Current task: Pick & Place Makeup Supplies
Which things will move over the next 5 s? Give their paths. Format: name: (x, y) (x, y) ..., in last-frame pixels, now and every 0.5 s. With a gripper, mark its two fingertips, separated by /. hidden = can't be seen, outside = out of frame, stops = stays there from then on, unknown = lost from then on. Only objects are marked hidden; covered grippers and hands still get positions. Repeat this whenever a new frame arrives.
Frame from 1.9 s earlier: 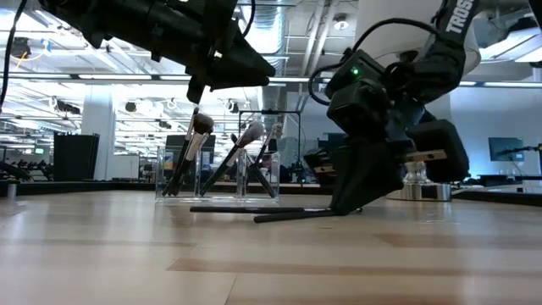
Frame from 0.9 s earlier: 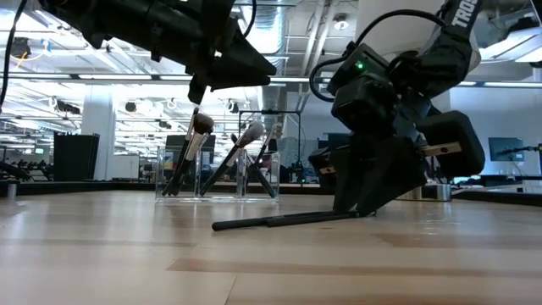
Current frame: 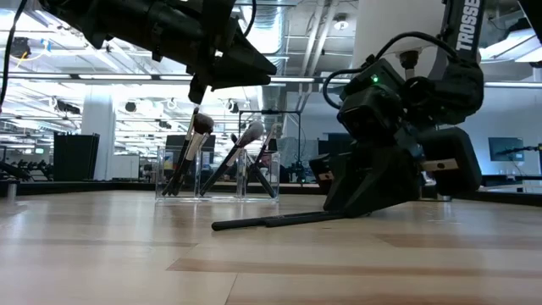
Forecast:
slim black makeup brush: (319, 218) (322, 218) (325, 218) (328, 218) (329, 219) (339, 220) (339, 222) (317, 220) (316, 214) (316, 200) (311, 171)
black makeup brush with small dark tip: (277, 219) (279, 220) (279, 220) (279, 220) (279, 220) (279, 220) (277, 220) (275, 219) (269, 217) (248, 210) (225, 206)
robot's left gripper: (271, 79)/(276, 72) (271, 79)/(276, 72) (271, 79)/(276, 72) (271, 79)/(276, 71) (271, 79)/(276, 71) (271, 79)/(276, 71) (271, 79)/(276, 71) (271, 78)/(276, 71) (274, 76)/(278, 68) (331, 106)/(338, 94) (314, 149)/(321, 141)
robot's right gripper: (367, 241)/(346, 240) (359, 239)/(348, 238) (361, 237)/(349, 236) (393, 232)/(382, 232) (387, 231)/(375, 231) (379, 223)/(366, 223) (372, 208)/(359, 207) (360, 240)/(345, 237) (351, 233)/(350, 233) (345, 206)/(344, 206) (330, 179)/(329, 178)

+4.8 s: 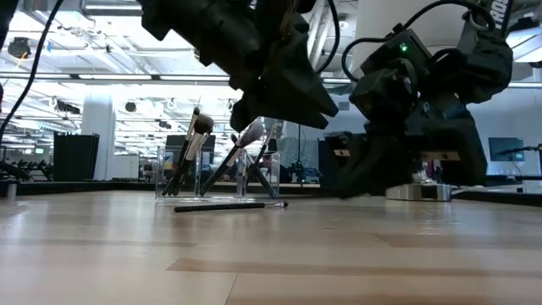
slim black makeup brush: (315, 191) (305, 141) (309, 144) (303, 105) (293, 55) hidden (235, 3) (235, 2) (248, 33) (261, 64) (267, 95)
black makeup brush with small dark tip: (231, 207) (216, 204) (209, 203) stops
robot's left gripper: (326, 123)/(334, 113) (308, 155)/(316, 147) (312, 151)/(316, 147) (313, 150)/(313, 149) (311, 143)/(312, 143) outside outside outside outside (247, 19)/(249, 13) (246, 21)/(249, 15)
robot's right gripper: (339, 197)/(338, 197) (326, 143)/(325, 143) (334, 144)/(333, 143) (333, 144)/(332, 144) (332, 7)/(322, 14) outside outside outside outside outside (262, 100)/(262, 100)

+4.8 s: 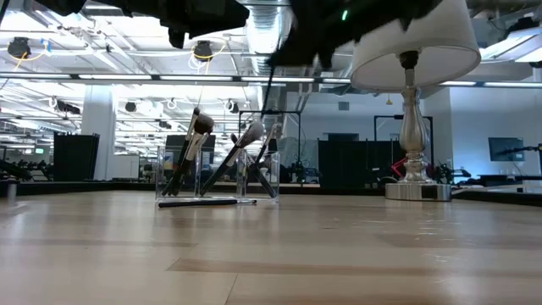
slim black makeup brush: (269, 83) (264, 114) (258, 141) (253, 154) (250, 162) stops
black makeup brush with small dark tip: (207, 202) (207, 202) (207, 202) (207, 202) (207, 202) (207, 202) (207, 202) (206, 173) (205, 122) (214, 71) (225, 53)
robot's left gripper: (246, 20)/(249, 14) (246, 22)/(249, 16) (248, 20)/(250, 12) (251, 73)/(256, 64) (226, 132)/(232, 129) (206, 189)/(212, 187) (198, 213)/(204, 214) (191, 218)/(191, 218) (219, 118)/(219, 118) (221, 72)/(221, 71) (236, 41)/(237, 41)
robot's right gripper: (267, 58)/(267, 58) (261, 122)/(262, 123) (258, 116)/(262, 117) (250, 80)/(254, 83) (296, 58)/(298, 56) outside/(294, 0) (292, 0)/(295, 1) (296, 1)/(298, 2) outside/(355, 2) (365, 3)/(357, 14) (306, 45)/(296, 65)

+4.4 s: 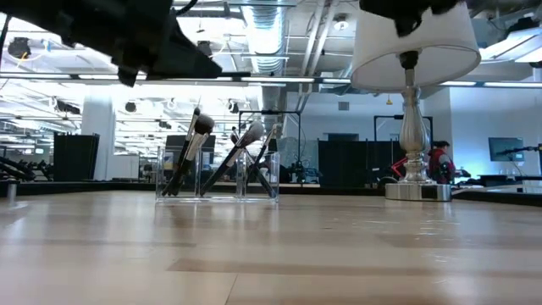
black makeup brush with small dark tip: (212, 75) (223, 56) (234, 38) (243, 33) (250, 46) (256, 60) (253, 91) (235, 146) (240, 161) stops
robot's left gripper: (218, 73)/(219, 72) (235, 45)/(235, 45) (235, 34)/(235, 33) (233, 24)/(233, 24) (234, 19)/(235, 18) (219, 34)/(225, 31) (221, 38)/(228, 34) (198, 31)/(205, 27) (195, 21)/(202, 17) outside outside
robot's right gripper: outside/(361, 10) (325, 41)/(315, 58) (269, 4)/(253, 29) (265, 4)/(258, 16) (259, 13)/(258, 14) (264, 45)/(264, 46) (253, 68)/(253, 69) (233, 128)/(234, 127) (238, 105)/(239, 104) outside outside

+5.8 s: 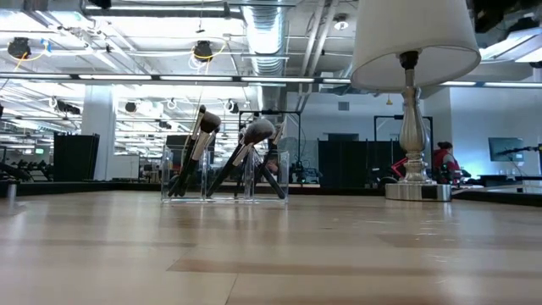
robot's left gripper: outside outside (122, 10)/(118, 8) (116, 15)/(112, 13) (129, 55)/(125, 53) (131, 77)/(127, 75) (131, 76)/(127, 75) stops
robot's right gripper: outside outside/(461, 2) (471, 10)/(457, 23) (466, 26)/(453, 37) (461, 48)/(447, 59) stops

